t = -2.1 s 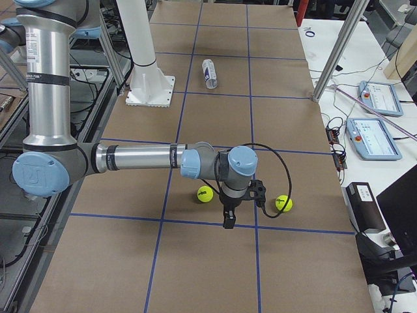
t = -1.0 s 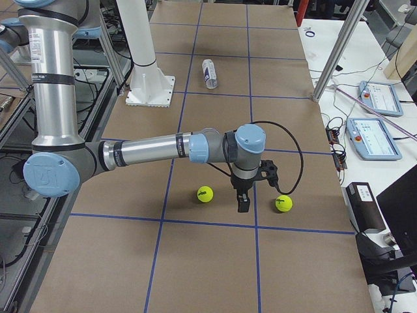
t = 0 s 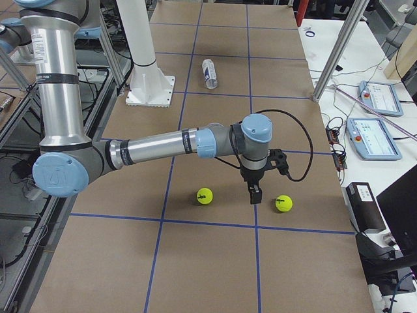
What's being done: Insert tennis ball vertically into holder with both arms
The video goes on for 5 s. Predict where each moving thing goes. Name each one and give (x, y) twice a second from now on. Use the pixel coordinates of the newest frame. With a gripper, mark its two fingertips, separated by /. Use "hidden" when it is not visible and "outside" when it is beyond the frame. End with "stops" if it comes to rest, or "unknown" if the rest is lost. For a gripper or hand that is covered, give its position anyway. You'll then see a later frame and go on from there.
clear tennis ball can: (209, 74) (209, 74) (209, 74) (209, 74) (209, 74) (210, 74) (210, 75) (211, 75) (211, 76) (216, 73) (222, 65)
robot's left gripper: outside (264, 9)/(255, 14) (260, 29)/(248, 33) (240, 50)/(227, 52) (222, 69)/(208, 70) (217, 75)/(203, 76) (218, 79)/(204, 80) (219, 83)/(205, 84) (218, 85)/(205, 86) (217, 84)/(206, 85) (226, 74)/(214, 75)

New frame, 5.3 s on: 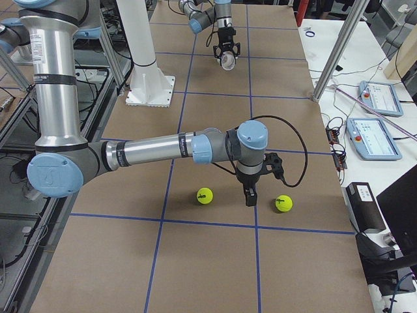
clear tennis ball can: (227, 60) (230, 59) (235, 63) (241, 68) (244, 72) (243, 74) (242, 76) stops
robot's left gripper: (233, 66)/(221, 68) (238, 60)/(225, 62) (247, 56)/(234, 59) (254, 56)/(242, 60) (254, 62)/(243, 65) (252, 67)/(241, 70) (251, 66)/(238, 70) (251, 66)/(237, 70) (250, 67)/(237, 71) stops
robot's right gripper: (243, 183)/(249, 204) (243, 181)/(249, 203) (244, 180)/(250, 201) (244, 179)/(250, 200) (245, 179)/(251, 200) (245, 179)/(251, 200) (244, 179)/(250, 200) (244, 179)/(251, 200) (245, 178)/(251, 199) (245, 175)/(251, 196) (244, 173)/(249, 193)

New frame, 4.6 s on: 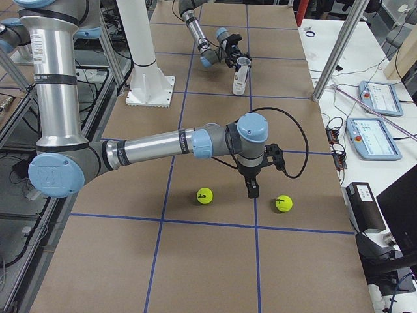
yellow tennis ball: (205, 196) (205, 196) (205, 196) (205, 196) (205, 196) (205, 196) (205, 196) (205, 196) (215, 176) (228, 146) (239, 116)
robot's right gripper: (245, 175)/(251, 195) (243, 170)/(248, 190) (228, 171)/(228, 190) (215, 177)/(215, 196) (212, 181)/(212, 199) (206, 186)/(207, 204) (204, 186)/(205, 204) (204, 191)/(204, 204) (209, 182)/(210, 193) (223, 152)/(224, 164) (239, 109)/(238, 121)

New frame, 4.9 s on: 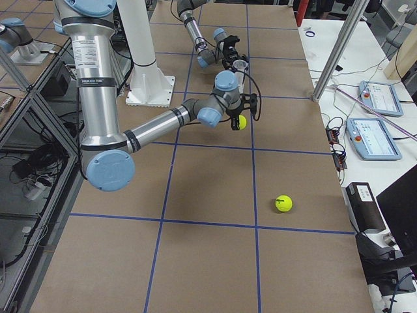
yellow tennis ball: (239, 122) (239, 86) (240, 52) (239, 53) (238, 59) (237, 72) (237, 85) (237, 91) stops
robot's right gripper: (238, 118)/(237, 129) (238, 70)/(236, 80) (240, 50)/(237, 58) (239, 51)/(237, 59) (237, 52)/(235, 60) (237, 50)/(234, 61) (238, 51)/(235, 61) (251, 65)/(250, 76) (267, 101)/(271, 113) (281, 144)/(288, 159) (280, 178)/(289, 194)

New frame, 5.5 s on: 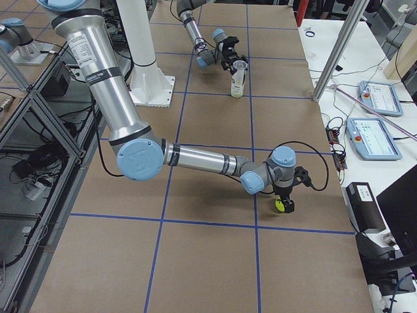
yellow tennis ball: (283, 203) (287, 205) (278, 166) (267, 121) (256, 76) (249, 59) (243, 53) (238, 75) (238, 78) (238, 80) (238, 82)
robot's left gripper: (246, 71)/(233, 75) (246, 71)/(232, 75) (246, 71)/(233, 74) (246, 71)/(232, 74) (246, 71)/(232, 75) (246, 71)/(232, 75) (246, 71)/(232, 75) (246, 71)/(232, 75) (246, 71)/(233, 74) (246, 70)/(233, 73) (249, 63)/(235, 67)
robot's right gripper: (278, 195)/(287, 211) (281, 202)/(288, 213) (288, 172)/(293, 183) (275, 118)/(277, 129) (256, 70)/(254, 80) (244, 49)/(241, 57) (243, 48)/(239, 57) (243, 45)/(238, 57) (244, 49)/(241, 60) (259, 70)/(260, 82) (272, 104)/(279, 117)

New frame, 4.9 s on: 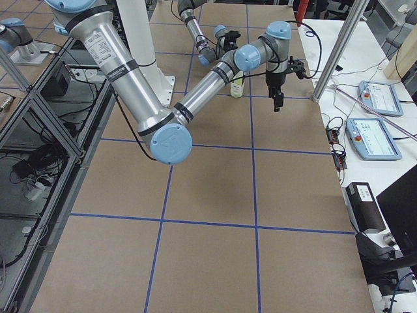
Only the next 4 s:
robot's left gripper: (248, 65)/(234, 69) (255, 54)/(241, 59) (269, 42)/(257, 48) (276, 25)/(266, 32) (276, 7)/(268, 12) (262, 7)/(255, 11) (255, 5)/(249, 10) (253, 0)/(248, 6) outside
robot's right gripper: (271, 99)/(277, 112) (276, 132)/(284, 148) (260, 189)/(264, 210) (242, 209)/(244, 232) (240, 211)/(242, 235) (239, 212)/(242, 235) stops

